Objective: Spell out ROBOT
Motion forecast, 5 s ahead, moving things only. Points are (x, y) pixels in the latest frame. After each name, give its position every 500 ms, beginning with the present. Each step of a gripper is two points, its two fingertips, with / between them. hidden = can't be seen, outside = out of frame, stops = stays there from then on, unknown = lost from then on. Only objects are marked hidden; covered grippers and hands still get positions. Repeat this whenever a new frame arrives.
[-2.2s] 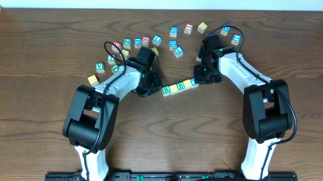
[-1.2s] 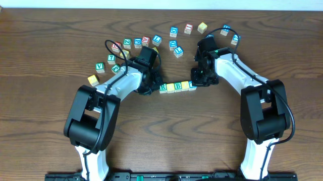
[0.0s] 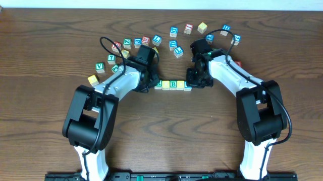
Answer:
green R block: (158, 84) (157, 84) (157, 84) (157, 84) (157, 84) (157, 84) (157, 84) (156, 84) (155, 83) (155, 80) (154, 77)
yellow O block: (166, 85) (165, 85) (165, 85) (165, 85) (165, 85) (165, 85) (165, 85) (163, 85) (163, 84) (162, 80) (162, 77)
green B block: (173, 85) (173, 85) (173, 85) (173, 85) (173, 85) (173, 85) (173, 85) (171, 85) (170, 84) (170, 80) (170, 77)
yellow O block: (180, 85) (180, 85) (180, 85) (180, 85) (180, 85) (180, 85) (180, 85) (178, 85) (177, 83) (177, 80) (177, 77)
blue T block: (188, 86) (187, 86) (187, 86) (187, 86) (187, 86) (187, 86) (187, 86) (185, 86) (185, 84) (184, 80) (184, 78)
robot's left gripper: (149, 84)/(152, 82) (144, 82)/(146, 81) (142, 80)/(143, 80) (137, 75)/(137, 74) (143, 79)/(143, 79) (144, 80)/(144, 80) (147, 78)/(148, 78) (150, 81)/(150, 81) (150, 81)/(150, 81) (150, 77)/(150, 77) (149, 74)/(150, 73)
robot's right gripper: (192, 85)/(192, 85) (192, 83)/(192, 83) (195, 79)/(196, 79) (198, 77)/(199, 77) (197, 80)/(198, 80) (193, 86)/(193, 86) (193, 85)/(193, 85) (189, 85)/(190, 85) (189, 83)/(189, 83) (188, 79)/(189, 79) (188, 77)/(189, 77)

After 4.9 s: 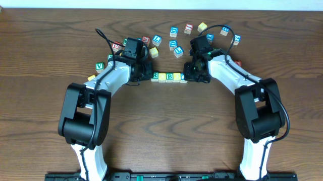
robot's left gripper: (149, 74)/(150, 74) (149, 74)/(150, 74) (148, 75)/(150, 74) (148, 75)/(150, 75) (141, 78)/(142, 77) (126, 70)/(127, 69) (104, 72)/(105, 71) (99, 72)/(100, 72) stops
robot's right gripper: (188, 77)/(189, 77) (188, 77)/(190, 77) (188, 77)/(190, 77) (191, 78)/(194, 78) (194, 78)/(196, 78) (185, 65)/(187, 65) (160, 56)/(162, 56) (151, 63)/(153, 63) (152, 67)/(153, 67) (154, 68)/(154, 68) (154, 70)/(154, 70)

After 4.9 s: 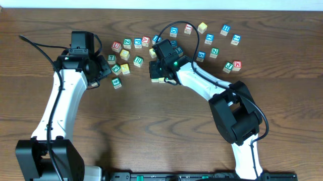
robot's right gripper: (154, 70)/(154, 70) (154, 70)/(154, 70) (155, 71)/(155, 71) (155, 71)/(155, 71) (154, 70)/(155, 70) (155, 65)/(156, 65) (165, 64)/(167, 64) (185, 60)/(187, 60) (184, 82)/(184, 82) stops

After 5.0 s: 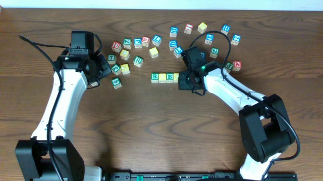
robot's right gripper: (185, 84)/(185, 84) (185, 83)/(185, 83) (184, 83)/(184, 83) (184, 84)/(184, 84) (184, 84)/(184, 84) (185, 82)/(185, 82) (186, 83)/(186, 83) (191, 73)/(191, 73) (190, 76)/(190, 76) stops

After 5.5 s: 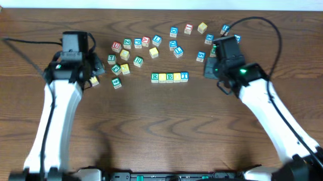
robot's left gripper: (88, 67)/(89, 66) (62, 62)/(64, 61) (61, 63)/(63, 62) (61, 63)/(63, 62) (61, 63)/(63, 62) (61, 63)/(63, 62) (61, 63)/(63, 62) (61, 63)/(63, 62) (52, 70)/(71, 61) (43, 93)/(71, 78) (62, 103)/(90, 95)
robot's right gripper: (212, 66)/(213, 66) (225, 72)/(244, 74) (234, 89)/(266, 92) (240, 70)/(274, 75) (242, 76)/(271, 80) (233, 100)/(259, 101) (231, 102)/(256, 103) stops

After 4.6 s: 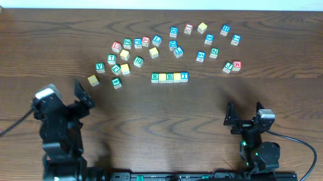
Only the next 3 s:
robot's left gripper: (49, 94)/(77, 81) (65, 105)/(92, 97) (69, 107)/(96, 101) stops

